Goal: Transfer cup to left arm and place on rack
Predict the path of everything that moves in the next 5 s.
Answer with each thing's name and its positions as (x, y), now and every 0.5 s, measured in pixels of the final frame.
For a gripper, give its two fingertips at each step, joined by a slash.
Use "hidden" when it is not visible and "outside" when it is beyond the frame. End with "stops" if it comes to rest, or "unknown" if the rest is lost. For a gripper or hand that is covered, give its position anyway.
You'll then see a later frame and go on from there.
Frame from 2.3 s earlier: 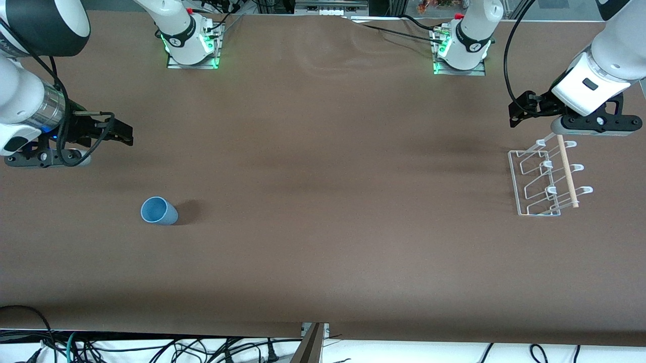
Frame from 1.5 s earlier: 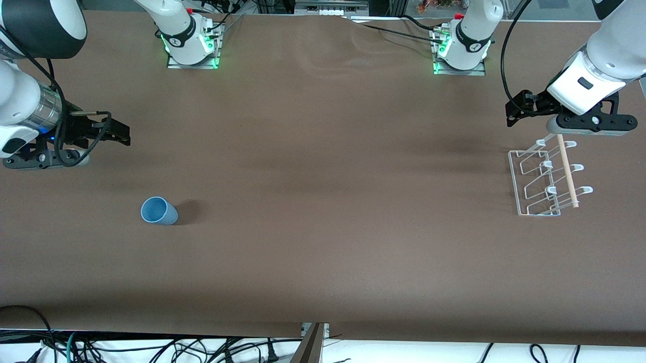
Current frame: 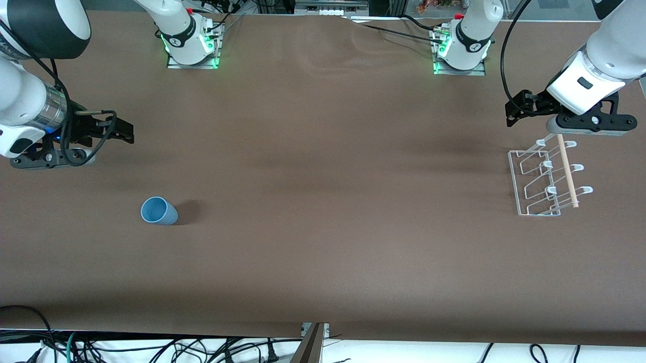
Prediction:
blue cup: (158, 211) (158, 211) (158, 211) (158, 211) (158, 211) (158, 211) (158, 211) (158, 211) (168, 211) (219, 205) (292, 177)
robot's left gripper: (509, 123)/(549, 125) (509, 123)/(549, 125) (509, 123)/(549, 125) (509, 123)/(549, 125) (509, 123)/(549, 125) (509, 123)/(549, 125) (509, 123)/(549, 125) (509, 123)/(549, 125) (509, 123)/(549, 125) (508, 123)/(548, 125) (478, 131)/(514, 138)
robot's right gripper: (92, 143)/(130, 140) (92, 143)/(130, 140) (96, 155)/(132, 150) (92, 182)/(124, 176) (108, 196)/(138, 189) (112, 222)/(142, 214) (123, 222)/(152, 214) (136, 215)/(154, 210) (157, 213)/(158, 213) (208, 204)/(210, 204) (296, 175)/(297, 175)

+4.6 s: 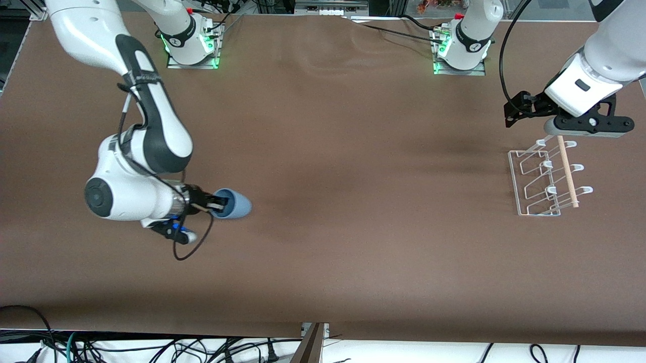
blue cup: (232, 204) (309, 169) (352, 148) (364, 137) (369, 132) (370, 132) (370, 132) (373, 132) (381, 131) (415, 139) (474, 154)
robot's left gripper: (507, 124)/(546, 126) (470, 131)/(504, 141) (448, 119)/(470, 145) (425, 115)/(431, 152) (396, 117)/(400, 156) (373, 118)/(376, 155) (370, 122)/(373, 152) (371, 123)/(372, 152) (373, 122)/(375, 152) (413, 127)/(414, 156) (480, 140)/(485, 166)
robot's right gripper: (227, 200)/(229, 200) (311, 166)/(312, 167) (353, 133)/(354, 134) (361, 127)/(362, 128) (364, 123)/(365, 124) (367, 121)/(368, 123) (367, 124)/(368, 125) (353, 116)/(369, 132) (291, 127)/(312, 153) (198, 142)/(219, 164) (147, 159)/(175, 177)

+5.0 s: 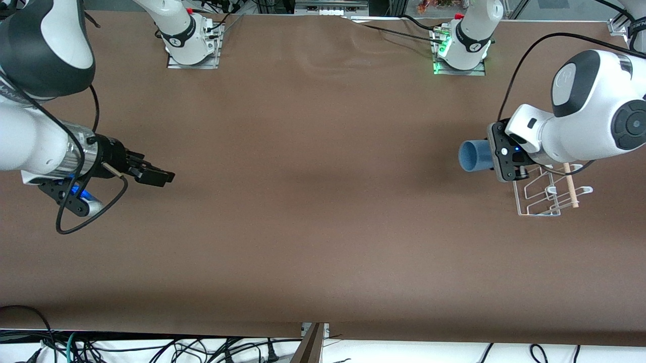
blue cup: (479, 155) (514, 151) (549, 147) (568, 142) (561, 140) (557, 143) (545, 162) (534, 172) hidden hidden hidden
robot's left gripper: (486, 141)/(491, 167) (536, 146)/(546, 171) (566, 141)/(582, 162) (558, 134)/(576, 152) (556, 133)/(572, 149) (553, 135)/(568, 151) (550, 134)/(568, 153) (549, 136)/(569, 155) (531, 133)/(564, 144) (518, 143)/(556, 149) (509, 146)/(550, 149)
robot's right gripper: (144, 160)/(172, 177) (119, 155)/(149, 168) (94, 121)/(130, 128) (99, 113)/(135, 120) (105, 114)/(142, 119) (109, 113)/(145, 118) (104, 108)/(142, 112) (108, 106)/(147, 108) (107, 109)/(146, 111) (104, 111)/(143, 114) (103, 112)/(142, 114)

